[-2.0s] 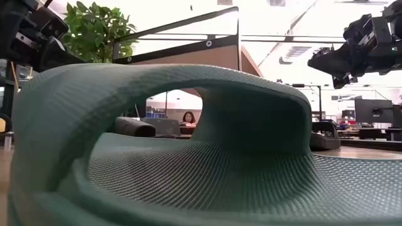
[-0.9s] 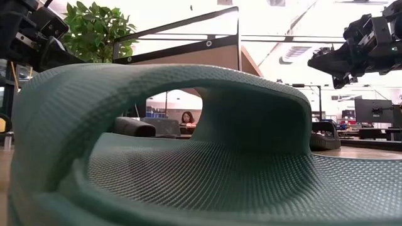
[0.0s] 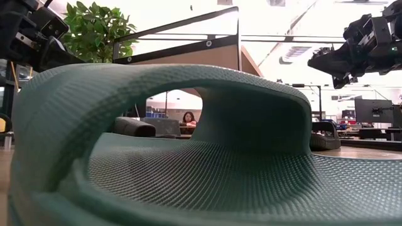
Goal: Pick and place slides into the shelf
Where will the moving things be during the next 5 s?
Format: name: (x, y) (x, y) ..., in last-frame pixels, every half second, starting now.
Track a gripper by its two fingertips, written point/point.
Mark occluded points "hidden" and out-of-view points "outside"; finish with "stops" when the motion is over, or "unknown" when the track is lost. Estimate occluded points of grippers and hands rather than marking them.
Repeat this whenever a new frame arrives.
robot's left gripper: (95, 54)/(94, 54) (95, 54)/(95, 54) (95, 54)/(95, 54) (96, 55)/(96, 55) (97, 55)/(97, 55) (98, 57)/(98, 57) stops
robot's right gripper: (308, 65)/(308, 65) (308, 65)/(308, 65) (308, 65)/(308, 65) (308, 65)/(308, 65) (307, 64)/(307, 64) (307, 48)/(307, 48) (317, 6)/(317, 6) (313, 23)/(313, 23) (313, 27)/(315, 29) (308, 57)/(311, 59) (316, 80)/(318, 82)

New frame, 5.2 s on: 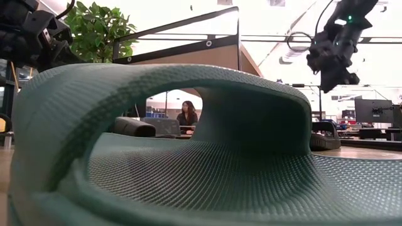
robot's right gripper: (322, 92)/(325, 95) (333, 110)/(337, 113) (328, 108)/(332, 111) (322, 108)/(327, 112) (315, 115)/(324, 122) (321, 117)/(330, 124) (321, 107)/(328, 111) (317, 109)/(324, 110) (314, 122)/(321, 120) (317, 128)/(324, 123) (320, 127)/(324, 124)

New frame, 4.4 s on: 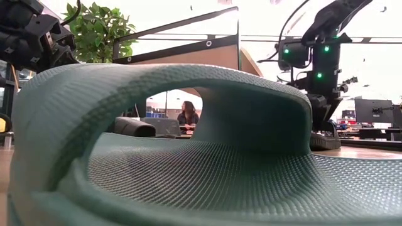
black slide sandal: (321, 136) (321, 136) (322, 136) (323, 133) (326, 121) (325, 105) (310, 69) (286, 46) (260, 49) (244, 57) (246, 68)
robot's left gripper: (100, 66)/(100, 66) (100, 66)/(100, 66) (100, 66)/(100, 66) (100, 66)/(100, 66) (100, 66)/(100, 66) (100, 66)/(100, 66) (100, 66)/(100, 66) (100, 66)/(100, 66) (97, 63)/(97, 63) (93, 60)/(93, 60) (92, 59)/(92, 59)
robot's right gripper: (317, 128)/(323, 124) (319, 127)/(324, 124) (321, 127)/(323, 126) (327, 125)/(327, 125) (332, 114)/(332, 114) (337, 105)/(337, 105) (322, 73)/(322, 73) (299, 50)/(299, 50) (272, 51)/(272, 51) (265, 60)/(265, 60) (255, 60)/(257, 60)

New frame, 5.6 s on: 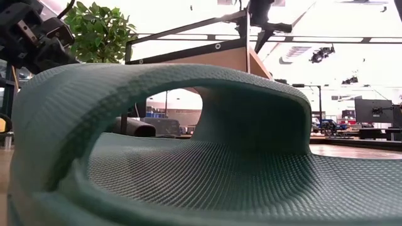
black slide sandal: (248, 80) (248, 80) (248, 80) (248, 80) (248, 80) (248, 80) (248, 80) (248, 80) (248, 80) (246, 76) (249, 69)
robot's left gripper: (92, 57)/(92, 57) (105, 32)/(105, 32) (110, 22)/(110, 22) (130, 20)/(130, 20) (156, 29)/(156, 29) (158, 40)/(158, 40) (160, 44)/(160, 44) stops
robot's right gripper: (245, 56)/(254, 57) (280, 40)/(289, 42) (291, 62)/(299, 69) (288, 71)/(293, 80) (286, 75)/(291, 84) (283, 76)/(288, 85) (282, 77)/(287, 86) (279, 80)/(284, 89) (281, 83)/(283, 86) (278, 76)/(279, 78) (281, 66)/(282, 68)

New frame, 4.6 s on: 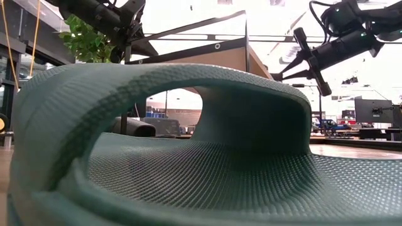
black slide sandal: (246, 75) (249, 67) (256, 62) (255, 65) (251, 70) (249, 74) (249, 77) (250, 78) stops
robot's right gripper: (278, 76)/(278, 78) (284, 65)/(284, 67) (292, 59)/(292, 61) (295, 62)/(296, 64) (286, 68)/(286, 69) (285, 72)/(286, 73) (286, 79)/(286, 80) (286, 79)/(287, 81) (286, 76)/(288, 83) stops

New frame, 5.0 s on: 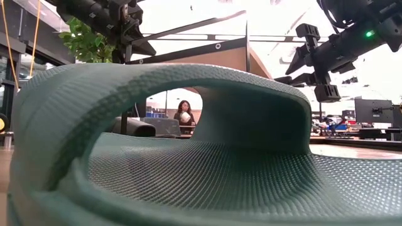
robot's left gripper: (158, 42)/(158, 42) (158, 41)/(158, 41) (157, 41)/(157, 41) (158, 41)/(158, 41) (176, 39)/(176, 39) (203, 39)/(203, 39) (214, 54)/(214, 54) (214, 63)/(214, 63) (214, 67)/(214, 67) (214, 70)/(214, 70) (213, 70)/(213, 70)
robot's right gripper: (286, 75)/(288, 82) (286, 76)/(288, 84) (291, 75)/(293, 83) (291, 59)/(294, 67) (280, 24)/(281, 34) (275, 34)/(276, 37) (278, 35)/(278, 35) (280, 34)/(280, 34) stops

